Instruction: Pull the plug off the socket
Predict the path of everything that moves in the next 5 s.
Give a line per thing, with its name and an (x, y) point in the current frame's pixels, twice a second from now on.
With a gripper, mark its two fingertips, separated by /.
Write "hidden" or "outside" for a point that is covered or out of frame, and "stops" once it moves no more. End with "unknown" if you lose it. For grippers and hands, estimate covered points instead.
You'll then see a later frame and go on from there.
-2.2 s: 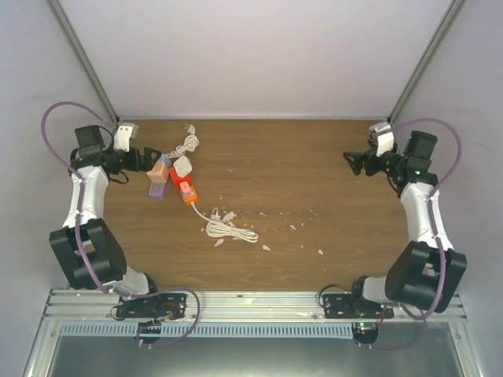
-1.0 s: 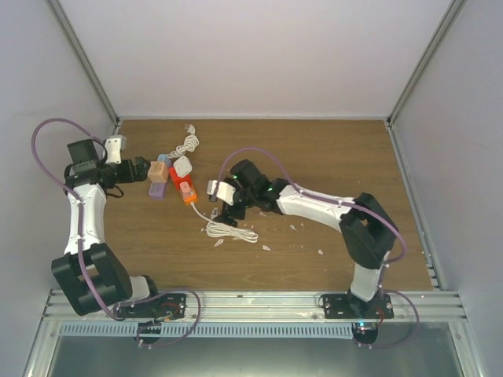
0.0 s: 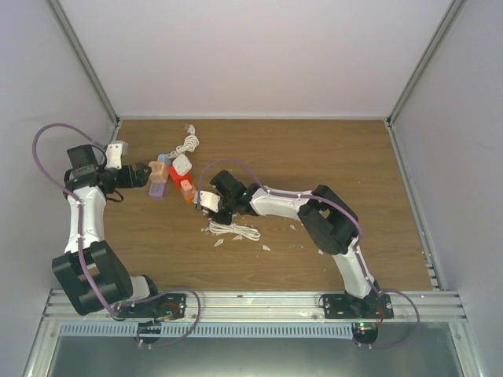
orange power strip with adapters: (183, 182) (197, 181) (224, 180) (255, 172) (264, 170) stops
purple power strip: (160, 179) (160, 179) (160, 179) (160, 179) (160, 179) (161, 179) (160, 182) (155, 197) (163, 212) (191, 218) (217, 219)
peach cube plug: (157, 172) (157, 172) (157, 172) (157, 172) (157, 172) (158, 172) (157, 175) (150, 193) (159, 208) (189, 214) (214, 215)
small blue plug: (164, 161) (164, 161) (164, 161) (164, 161) (164, 161) (165, 161) (164, 165) (163, 188) (175, 210) (204, 216) (231, 216)
robot's left gripper: (124, 170)/(150, 169) (127, 172)/(151, 170) (129, 166)/(153, 167) (154, 138)/(175, 146) (173, 134)/(191, 144) (184, 142)/(200, 152) (190, 149)/(198, 155) (197, 181)/(203, 188) (216, 212)/(219, 222) (246, 223)/(248, 233) (273, 220)/(275, 230)
robot's right gripper: (210, 216)/(210, 211) (242, 195)/(242, 195) (270, 184)/(270, 184) (300, 174)/(300, 174) (306, 178)/(316, 165) (302, 161)/(318, 141) (309, 162)/(326, 141) (308, 167)/(326, 146) (313, 163)/(331, 145) (326, 160)/(345, 143) (327, 160)/(346, 143)

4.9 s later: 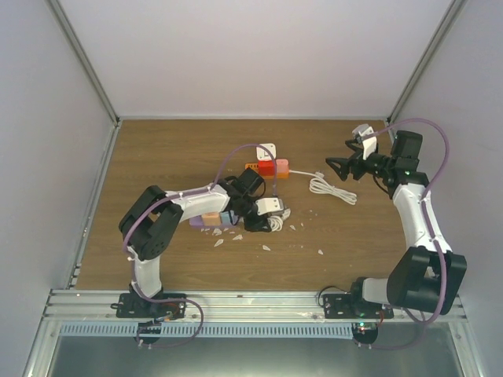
purple power strip: (214, 219) (228, 219) (229, 219) (229, 219) (229, 219) (229, 219) (229, 219) (230, 219) (233, 221) (240, 229) (240, 229)
peach cube plug: (211, 215) (227, 214) (228, 214) (228, 213) (228, 212) (228, 212) (228, 212) (228, 212) (232, 216) (240, 223) (239, 224)
small blue plug: (227, 216) (243, 215) (244, 214) (244, 214) (244, 214) (244, 214) (244, 214) (245, 215) (248, 218) (256, 225) (256, 226)
robot's left gripper: (269, 221)/(270, 230) (285, 218)/(287, 229) (280, 206)/(282, 230) (240, 187)/(246, 212) (221, 201)/(227, 225) (220, 198)/(227, 224) (216, 197)/(224, 223) (215, 196)/(223, 222) (219, 205)/(224, 231) (232, 214)/(234, 239) (238, 215)/(239, 235)
robot's right gripper: (327, 160)/(346, 143) (326, 161)/(345, 143) (322, 164)/(338, 145) (298, 179)/(307, 154) (276, 204)/(281, 177) (256, 215)/(256, 188) (246, 218)/(244, 197) (244, 218)/(243, 209) (249, 224)/(249, 217) (256, 231)/(255, 223) (256, 231)/(256, 223)

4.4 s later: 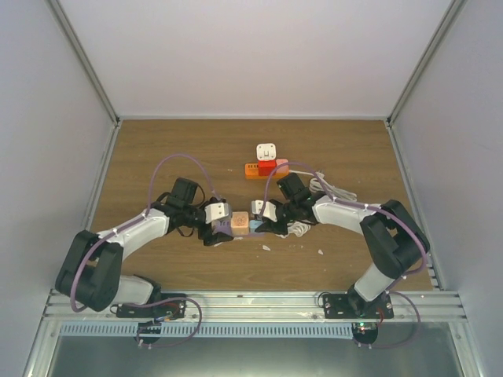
peach cube plug: (240, 223) (239, 224) (239, 224) (239, 225) (238, 227) (236, 224) (239, 220) (222, 205) (187, 172) (152, 143) (140, 144)
robot's left gripper: (230, 214)/(232, 239) (238, 215)/(239, 237) (239, 216)/(240, 233) (238, 216)/(239, 233) (237, 220)/(238, 238) (235, 216)/(236, 233) (240, 210)/(239, 227) (220, 198)/(222, 214) (184, 167)/(193, 176) (142, 137)/(157, 143) (129, 140)/(143, 149)

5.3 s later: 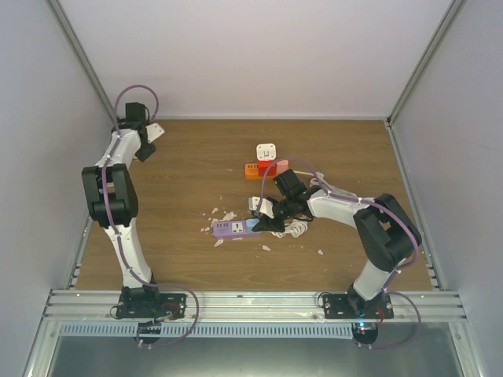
robot's left gripper: (133, 142)/(145, 153) (139, 135)/(147, 149) (142, 144)/(145, 159) (143, 142)/(149, 164) (144, 130)/(156, 155) (158, 122)/(178, 145) (205, 181)/(213, 203) (235, 207)/(236, 230) (247, 216)/(247, 236) (252, 222)/(252, 235) (252, 225)/(252, 232)
robot's right gripper: (254, 229)/(254, 222) (254, 229)/(254, 222) (254, 229)/(254, 222) (254, 229)/(254, 222) (254, 229)/(254, 222) (254, 229)/(254, 222) (254, 229)/(253, 222) (257, 234)/(257, 219) (264, 231)/(264, 217) (265, 233)/(265, 222) (264, 234)/(264, 226)

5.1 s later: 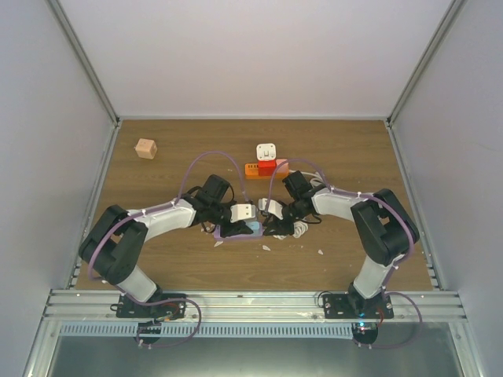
small blue plug: (252, 226) (251, 225) (231, 204) (196, 163) (182, 156) (179, 152) (179, 156) (178, 158) (178, 158) (178, 158) hidden
robot's left gripper: (252, 225)/(252, 232) (250, 223)/(250, 230) (231, 205)/(233, 212) (191, 162)/(195, 165) (177, 156)/(182, 157) (175, 151)/(181, 152) (174, 153)/(182, 154) (167, 149)/(181, 152) (159, 140)/(179, 148) (166, 147)/(186, 159) (176, 153)/(195, 167)
robot's right gripper: (264, 234)/(264, 226) (264, 233)/(264, 226) (264, 233)/(264, 226) (264, 233)/(264, 225) (264, 233)/(264, 225) (264, 233)/(264, 225) (264, 233)/(264, 225) (264, 234)/(264, 224) (262, 236)/(261, 217) (250, 236)/(247, 211) (249, 243)/(245, 222)

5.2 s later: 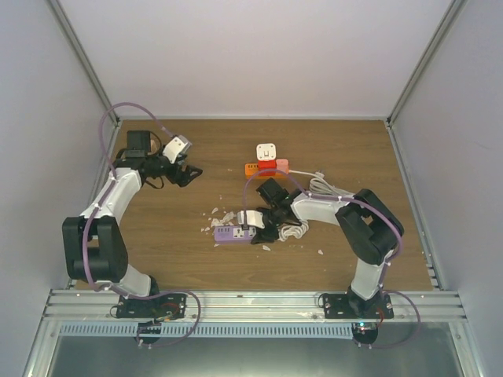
orange power strip with adapters: (266, 169) (266, 169) (266, 169) (266, 169) (267, 169) (263, 173) (251, 180) (239, 188) (228, 194) (226, 201) (226, 203)
purple power strip: (239, 233) (259, 228) (278, 220) (284, 219) (290, 217) (299, 213) (312, 208) (327, 200) (343, 190) (347, 180) (336, 169)
robot's left gripper: (187, 157)/(202, 172) (219, 175)/(227, 192) (236, 171)/(241, 192) (244, 163)/(248, 186) (250, 166)/(252, 184) (249, 171)/(250, 183) (234, 179)/(236, 191) (218, 186)/(221, 198) (209, 193)/(211, 205) (206, 198)/(207, 211) (207, 199)/(207, 213)
robot's right gripper: (253, 243)/(250, 228) (273, 238)/(273, 225) (292, 230)/(292, 217) (296, 231)/(297, 218) (302, 229)/(303, 216) (309, 225)/(311, 213) (320, 221)/(324, 209) (337, 215)/(342, 205) (353, 204)/(359, 195) (354, 194)/(361, 186) (338, 183)/(348, 172)

